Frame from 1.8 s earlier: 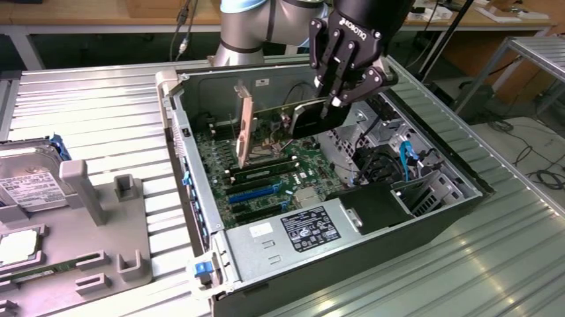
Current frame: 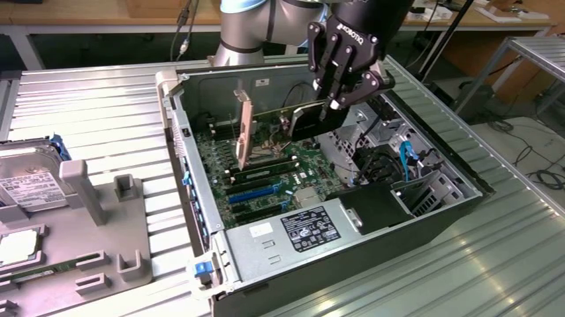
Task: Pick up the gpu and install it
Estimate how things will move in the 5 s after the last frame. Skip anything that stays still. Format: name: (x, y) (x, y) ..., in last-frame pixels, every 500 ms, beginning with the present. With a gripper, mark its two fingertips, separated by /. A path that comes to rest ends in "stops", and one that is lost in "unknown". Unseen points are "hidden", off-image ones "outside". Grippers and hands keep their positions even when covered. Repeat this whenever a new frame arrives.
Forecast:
graphics card with metal bracket: (291, 127) (291, 127) (290, 128) (289, 129) (288, 130) (287, 132) (286, 133) stops
gripper: (316, 108)/(323, 116) (315, 108)/(322, 116) (315, 109)/(322, 117) (314, 110)/(321, 118) (313, 111)/(320, 119) (312, 112)/(319, 120) (311, 113)/(318, 122) (310, 115)/(317, 123) (309, 116)/(316, 124) stops

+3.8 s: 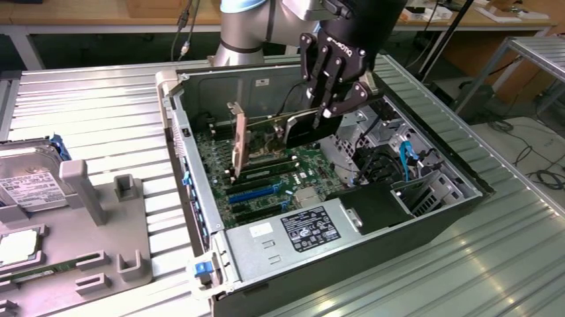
gripper: (310, 115)/(317, 124) (308, 117)/(315, 125) (307, 118)/(314, 126) (307, 119)/(313, 127) (307, 119)/(312, 127) (308, 119)/(312, 127) (307, 120)/(312, 129) (306, 122)/(310, 131) stops

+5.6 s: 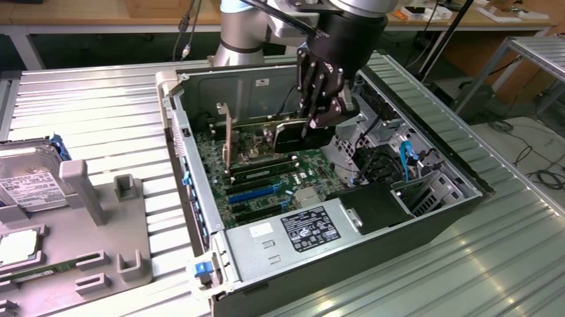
graphics card with metal bracket: (278, 139) (276, 137) (273, 136) (269, 136) (269, 136) (268, 137) stops
gripper: (302, 125)/(306, 133) (299, 121)/(303, 130) (297, 121)/(301, 130) (293, 123)/(297, 131) (292, 124)/(296, 132) (291, 124)/(295, 132) stops

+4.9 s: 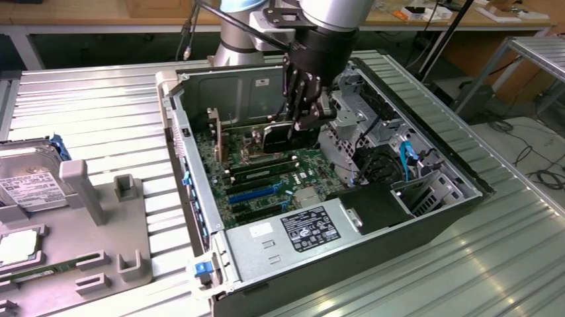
graphics card with metal bracket: (267, 140) (267, 142) (267, 144) (267, 147) (266, 151) (264, 154) (263, 156) (261, 160) (259, 165) (258, 168) (257, 171)
gripper: (289, 127)/(293, 135) (289, 127)/(293, 135) (288, 128)/(292, 136) (288, 134)/(291, 142) (287, 137)/(291, 145) (286, 140)/(289, 148) (285, 143)/(288, 150) (283, 147)/(286, 155) (280, 151)/(283, 159) (278, 156)/(281, 163) (278, 159)/(282, 167)

